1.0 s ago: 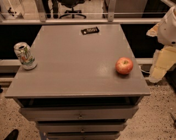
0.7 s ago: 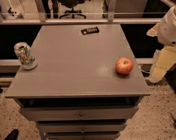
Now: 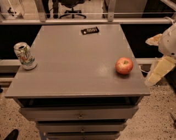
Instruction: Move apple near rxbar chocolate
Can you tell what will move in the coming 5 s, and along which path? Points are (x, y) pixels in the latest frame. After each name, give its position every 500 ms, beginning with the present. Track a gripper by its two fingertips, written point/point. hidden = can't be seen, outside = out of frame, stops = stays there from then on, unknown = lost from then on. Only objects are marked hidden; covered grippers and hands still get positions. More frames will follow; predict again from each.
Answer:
red apple: (124, 66) (124, 66) (124, 66) (124, 66) (125, 60) (126, 53) (127, 52) (121, 44) (111, 37) (109, 33) (108, 29)
robot gripper with yellow fingers: (147, 84)/(146, 42) (136, 82)/(139, 45) (126, 82)/(132, 48) (120, 78)/(125, 55) (120, 68)/(124, 52) (121, 61)/(125, 46) (121, 60)/(125, 44) (115, 51)/(120, 37) (106, 43)/(111, 31) (104, 38)/(110, 27) (103, 34)/(108, 23)

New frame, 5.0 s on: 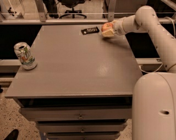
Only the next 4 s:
red apple: (108, 29) (108, 23) (107, 22) (107, 25) (106, 27) (106, 28) (105, 29) (104, 30) (103, 30)
robot gripper with yellow fingers: (103, 34)/(108, 23) (102, 28)/(109, 17) (102, 27)/(108, 17) (101, 30)/(108, 20) (101, 32)/(107, 22) (101, 33)/(108, 23) (99, 36)/(109, 23) (101, 37)/(113, 21) (109, 33)/(121, 15)

